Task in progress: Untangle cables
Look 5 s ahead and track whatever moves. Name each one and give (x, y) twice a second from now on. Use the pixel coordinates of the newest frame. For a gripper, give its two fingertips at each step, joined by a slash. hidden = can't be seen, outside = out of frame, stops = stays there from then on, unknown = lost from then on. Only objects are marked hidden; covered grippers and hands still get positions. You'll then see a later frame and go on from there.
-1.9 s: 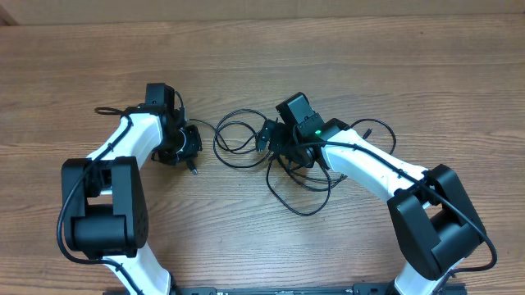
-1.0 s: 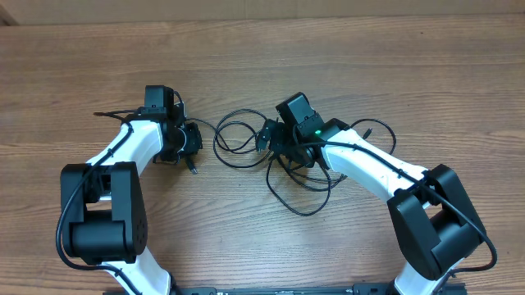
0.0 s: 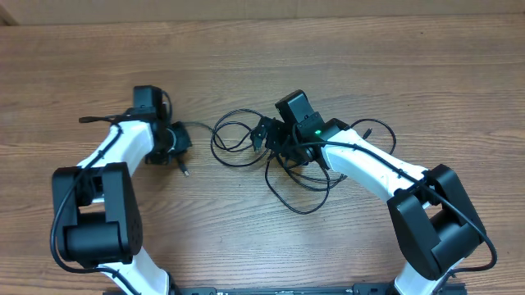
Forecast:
short black USB cable: (229, 139) (229, 138) (230, 138) (246, 135) (250, 135) (250, 135) (250, 135) (249, 135) (262, 135) (267, 134) (267, 133)
black cable with silver plug: (312, 150) (315, 148) (318, 146) (324, 144) (324, 144) (325, 144) (327, 144) (328, 143) (337, 142) stops
looped black cable: (295, 169) (299, 167) (304, 165) (308, 162) (308, 162) (310, 162) (312, 162) (313, 161) (322, 160) stops
robot's left gripper: (179, 150)/(182, 148) (153, 158)/(183, 140) (157, 154)/(188, 139) (184, 143)/(216, 139) (216, 147)/(244, 151) (205, 146)/(212, 144) stops
robot's right gripper: (254, 138)/(286, 150) (260, 135)/(293, 147) (298, 120)/(329, 138) (315, 122)/(345, 143) (304, 109)/(338, 123) (269, 99)/(272, 100) (266, 134)/(266, 134) (287, 128)/(288, 128) (325, 114)/(328, 115) (363, 115)/(370, 120) (324, 75)/(341, 84)

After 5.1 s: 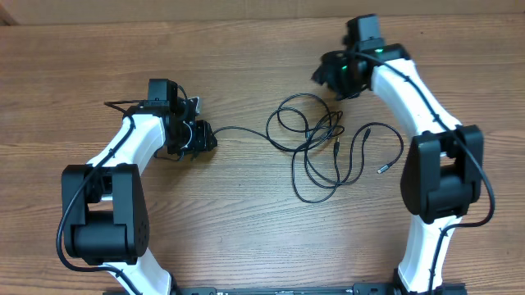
short black USB cable: (267, 133) (267, 133) (267, 133) (267, 132) (272, 129) (287, 120) (295, 118) (304, 115) stops
black cable with silver plug: (340, 142) (340, 142) (340, 142) (340, 142) (341, 141) (344, 138) (348, 138) (352, 138) stops
looped black cable: (325, 160) (325, 160) (325, 160) (325, 160) (325, 159) (328, 156) (331, 155) stops
robot's left gripper: (201, 146)/(215, 143) (195, 147)/(212, 143) (194, 147)/(213, 142) (194, 147)/(213, 142) (194, 147)/(213, 143) (194, 147)/(213, 143) (194, 148)/(213, 143) (193, 148)/(214, 143) (195, 149)/(222, 143) (214, 148)/(218, 147) (234, 91)/(235, 91)
robot's right gripper: (313, 80)/(329, 87) (255, 133)/(263, 133) (254, 143)/(258, 142) (261, 139)/(266, 139) (261, 141)/(266, 141) (288, 115)/(294, 117) (275, 105)/(288, 110) (343, 85)/(372, 105) (379, 102)/(407, 127) (379, 96)/(407, 120) (379, 95)/(407, 119)

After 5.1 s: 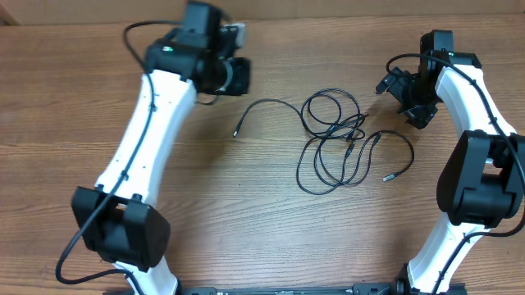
short black USB cable: (305, 115) (305, 115) (305, 115) (304, 115) (308, 113) (302, 116) (255, 136) (247, 138) (231, 137) (219, 143) (217, 143)
black cable with silver plug: (353, 138) (353, 138) (353, 138) (352, 138) (354, 133) (353, 129) (340, 136) (338, 136) (335, 137) stops
looped black cable: (334, 153) (334, 153) (334, 153) (334, 153) (340, 156) (347, 160) (342, 161) stops
robot's left gripper: (249, 83)/(250, 83) (308, 112)/(321, 116) (326, 126)/(344, 136) (339, 126)/(339, 126) (346, 93)/(346, 93) (296, 79)/(296, 80) (236, 133)/(236, 133) (216, 135)/(216, 135) (188, 129)/(189, 129) (171, 142)/(171, 142) (173, 140)/(173, 140)
robot's right gripper: (379, 95)/(407, 119) (379, 95)/(407, 119) (379, 95)/(407, 119) (379, 95)/(407, 119) (379, 95)/(407, 119) (379, 95)/(407, 119) (379, 95)/(407, 119) (379, 95)/(407, 119) (375, 95)/(402, 120) (348, 104)/(348, 104) (289, 112)/(289, 112)

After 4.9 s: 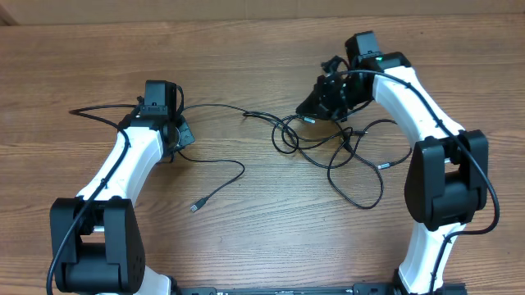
black cable with silver plug: (331, 138) (331, 138) (331, 138) (331, 137) (331, 136) (331, 136) (333, 134) (335, 130) (338, 127) (343, 124) (343, 124)
looped black cable: (340, 161) (340, 161) (340, 161) (340, 160) (341, 160) (341, 160) (343, 158) (345, 155) (348, 151) (352, 146) (354, 146)
robot's left gripper: (173, 141)/(173, 141) (173, 140)/(174, 140) (174, 140)/(174, 140) (173, 140)/(174, 140) (173, 140)/(174, 140) (173, 140)/(174, 140) (174, 139)/(174, 139) (174, 139)/(174, 139) (167, 141)/(168, 141) (160, 154)/(160, 154) (165, 158)/(165, 158)
robot's right gripper: (297, 112)/(297, 112) (257, 131)/(257, 131) (281, 134)/(281, 134) (289, 136)/(289, 136) (286, 139)/(286, 139) (284, 139)/(284, 139) (284, 139)/(284, 139) (285, 140)/(285, 140) (300, 136)/(300, 136) (312, 128)/(314, 130) (311, 128)/(314, 130)

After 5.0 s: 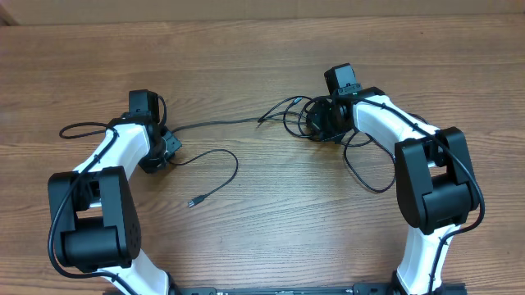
short black USB cable: (213, 147) (213, 145) (213, 144) (213, 144) (213, 144) (213, 144) (213, 143) (190, 144) (160, 149) (148, 152) (148, 152)
black cable with silver plug: (343, 124) (343, 124) (342, 123) (342, 123) (342, 123) (342, 123) (341, 123) (340, 121) (343, 117) (347, 114) (348, 114)
robot's left gripper: (165, 158)/(165, 158) (165, 154)/(165, 154) (165, 153)/(165, 153) (165, 153)/(165, 153) (165, 153)/(165, 153) (165, 153)/(165, 152) (164, 150)/(165, 150) (134, 153)/(134, 152) (79, 179)/(79, 179) (76, 180)/(78, 171) (50, 133)/(69, 97)
robot's right gripper: (311, 128)/(314, 130) (309, 127)/(313, 131) (309, 132)/(309, 132) (309, 133)/(309, 133) (308, 133)/(309, 133) (307, 133)/(310, 135) (299, 133)/(299, 133) (304, 133)/(304, 133) (323, 128)/(323, 128) (331, 123)/(333, 125) (330, 121)/(334, 125)

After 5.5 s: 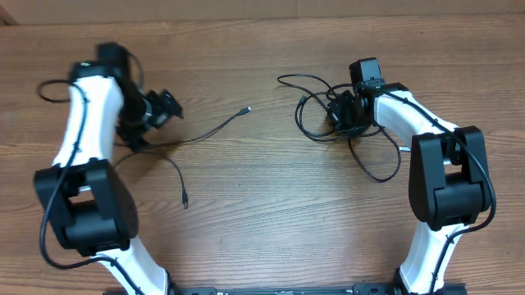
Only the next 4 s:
short black USB cable: (148, 152) (148, 152) (148, 152) (148, 151) (147, 149) (147, 145) (129, 137) (90, 156) (84, 153)
robot's left gripper: (155, 148)/(183, 120) (153, 165)/(175, 134) (159, 170)/(168, 136) (164, 152)/(169, 129) (163, 153)/(168, 132) (161, 140)/(161, 139) (136, 134)/(136, 134) (69, 166)/(69, 166) (77, 142)/(77, 142)

